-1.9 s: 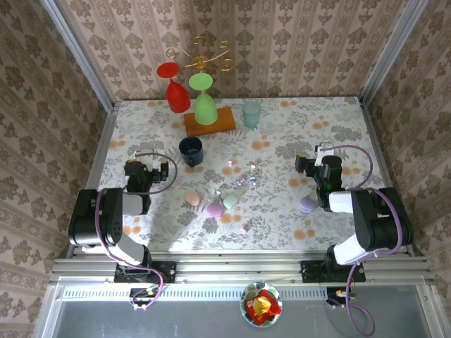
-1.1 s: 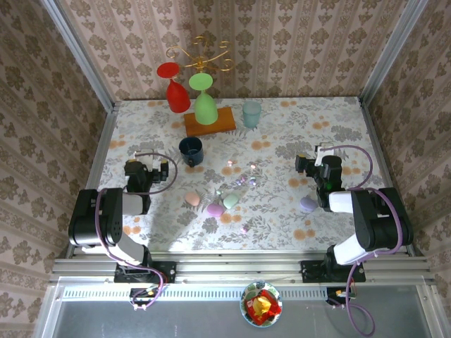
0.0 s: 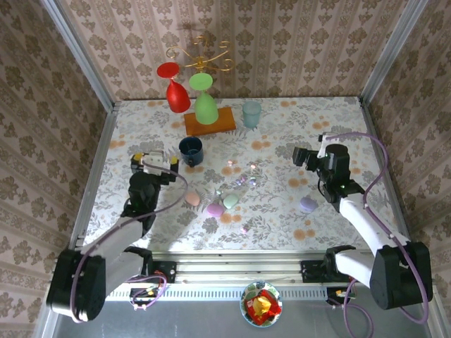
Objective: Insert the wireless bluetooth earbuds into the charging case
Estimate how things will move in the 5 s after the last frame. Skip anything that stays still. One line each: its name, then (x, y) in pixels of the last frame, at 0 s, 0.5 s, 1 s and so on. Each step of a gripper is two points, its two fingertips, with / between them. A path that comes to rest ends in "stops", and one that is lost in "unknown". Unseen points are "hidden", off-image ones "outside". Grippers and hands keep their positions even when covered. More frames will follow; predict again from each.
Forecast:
pink-purple charging case: (216, 209) (216, 209) (216, 209) (216, 209) (216, 209) (216, 209) (215, 211) (227, 188) (234, 183) (234, 186) (233, 188)
robot's left gripper: (144, 153)/(171, 157) (163, 161)/(188, 171) (159, 161)/(184, 169) (155, 161)/(181, 168) (154, 161)/(179, 169) (154, 161)/(179, 169) (154, 161)/(179, 169) (172, 158)/(195, 171) (215, 176)/(224, 200) (231, 182)/(232, 203) (234, 184)/(234, 198)
robot's right gripper: (299, 148)/(324, 150) (238, 195)/(253, 177) (218, 216)/(222, 196) (215, 219)/(217, 202) (216, 217)/(218, 205) (217, 218)/(218, 205) (219, 217)/(219, 209) (227, 196)/(229, 187) (239, 189)/(241, 180) (235, 195)/(236, 186) (236, 196)/(237, 187)

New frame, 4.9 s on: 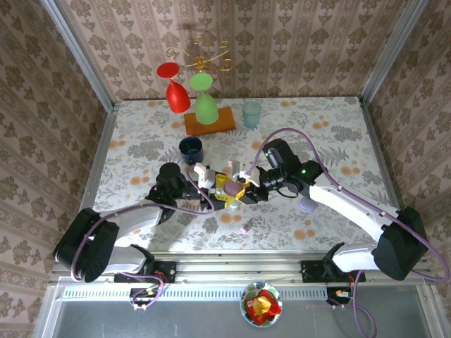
pink-purple charging case: (233, 188) (234, 188) (234, 189) (233, 187) (231, 186) (229, 184) (221, 177) (212, 170) (206, 164) stops
robot's left gripper: (234, 184)/(234, 198) (234, 185)/(233, 199) (234, 188)/(233, 197) (234, 188)/(234, 197) (232, 189)/(231, 198) (225, 183)/(226, 192) (209, 168)/(213, 176) (204, 165)/(208, 172) stops
robot's right gripper: (236, 196)/(237, 187) (237, 195)/(237, 186) (237, 197)/(237, 188) (238, 198)/(240, 178) (240, 188)/(245, 168) (242, 181)/(249, 162) (247, 191)/(259, 184) (241, 224)/(251, 218) (246, 190)/(253, 191) (241, 172)/(248, 173) (241, 175)/(249, 177)

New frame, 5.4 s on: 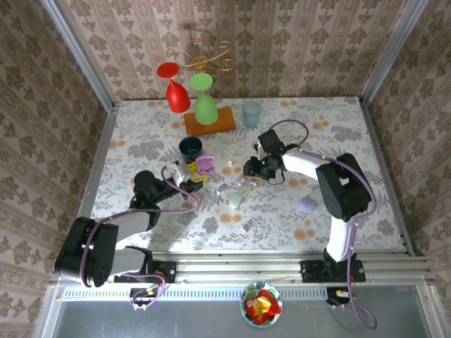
pink-purple earbud: (242, 180) (242, 180) hidden hidden hidden hidden hidden (213, 173) stops
robot's right gripper: (245, 173)/(253, 175) (240, 174)/(248, 176) (240, 177)/(246, 178) (241, 177)/(244, 178) (246, 169)/(249, 169) (232, 167)/(235, 164) (218, 169)/(220, 165) (215, 172)/(217, 168) stops

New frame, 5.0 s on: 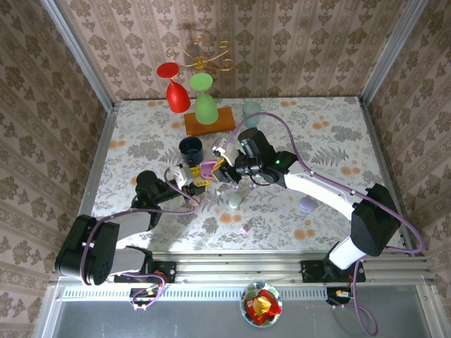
robot's right gripper: (213, 172)/(215, 168) (213, 173)/(216, 167) (213, 171)/(214, 168) (212, 170)/(214, 167) (210, 165)/(212, 161) (211, 167)/(213, 163) (208, 169)/(214, 160) (214, 165)/(223, 153) (232, 177)/(244, 170) (234, 223)/(245, 217) (238, 231)/(245, 226)

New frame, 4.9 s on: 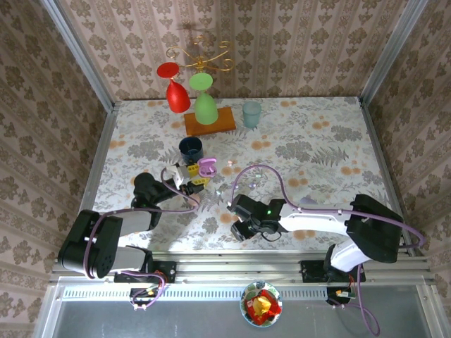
mint green charging case: hidden hidden (235, 201) (235, 201) (235, 201) (235, 201) (235, 201) (235, 201) (231, 201) (225, 201) (218, 201)
robot's right gripper: (237, 231)/(245, 225) (240, 229)/(243, 226) (244, 206)/(247, 205) (256, 200)/(261, 200) (254, 191)/(265, 190) (249, 200)/(257, 199) (247, 206)/(257, 205) (242, 212)/(251, 210) (241, 197)/(251, 195) (243, 204)/(252, 202) (246, 204)/(257, 200)

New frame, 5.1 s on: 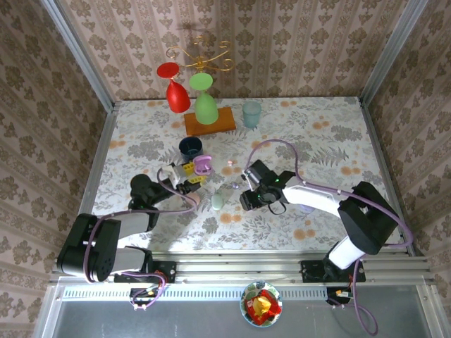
pink-purple charging case: (202, 165) (199, 163) (197, 161) (197, 161) (197, 161) (199, 162) (206, 166) (217, 168) (225, 171) stops
pink-purple earbud: (206, 168) (203, 165) (201, 163) (201, 163) (201, 163) (203, 164) (209, 168) (216, 170) hidden hidden hidden
robot's left gripper: (201, 167)/(205, 174) (195, 164)/(200, 170) (195, 164)/(200, 170) (195, 164)/(200, 171) (195, 164)/(200, 171) (196, 164)/(200, 171) (202, 167)/(207, 174) (215, 170)/(219, 177) (223, 171)/(226, 179) (226, 173)/(229, 181) (227, 173)/(230, 181)
robot's right gripper: (245, 203)/(256, 198) (247, 206)/(254, 199) (246, 209)/(251, 203) (249, 209)/(252, 204) (250, 209)/(252, 205) (248, 202)/(251, 199) (238, 181)/(241, 180) (230, 174)/(232, 174) (224, 174)/(227, 173) stops

